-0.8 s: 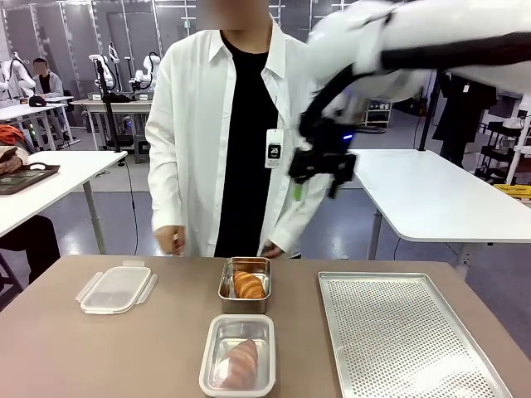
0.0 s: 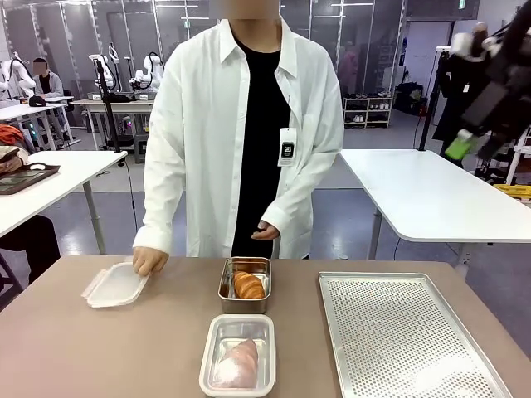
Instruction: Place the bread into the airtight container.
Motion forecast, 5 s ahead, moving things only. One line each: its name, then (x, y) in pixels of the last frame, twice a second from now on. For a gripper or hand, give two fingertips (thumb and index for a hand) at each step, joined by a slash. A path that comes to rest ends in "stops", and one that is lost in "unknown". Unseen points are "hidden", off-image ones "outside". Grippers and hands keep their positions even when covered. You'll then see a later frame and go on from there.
clear plastic lid: (117, 285) (167, 282) (217, 279) (246, 278) stops
human hand on the left: (155, 271)/(142, 274) (182, 270)/(169, 275) (209, 269)/(197, 275) (227, 269)/(212, 275) (225, 268)/(210, 281) (224, 270)/(217, 283) (236, 280)/(230, 298) (246, 287)/(244, 305) (240, 281)/(236, 297) (224, 272)/(219, 285) (201, 262)/(196, 270)
human hand on the right: (258, 226)/(252, 237) (262, 242)/(264, 254) (267, 258)/(275, 272) (269, 269)/(281, 284) (266, 269)/(281, 283) (267, 269)/(273, 285) (251, 259)/(254, 271) (244, 260)/(244, 272) (242, 257)/(240, 268) (261, 257)/(261, 266) (294, 258)/(297, 266)
robot's right gripper: (481, 159)/(454, 155) (525, 131)/(481, 123) (527, 134)/(484, 126) (526, 134)/(483, 126) (526, 134)/(483, 126) (526, 134)/(483, 126) (526, 134)/(483, 126) outside outside stops

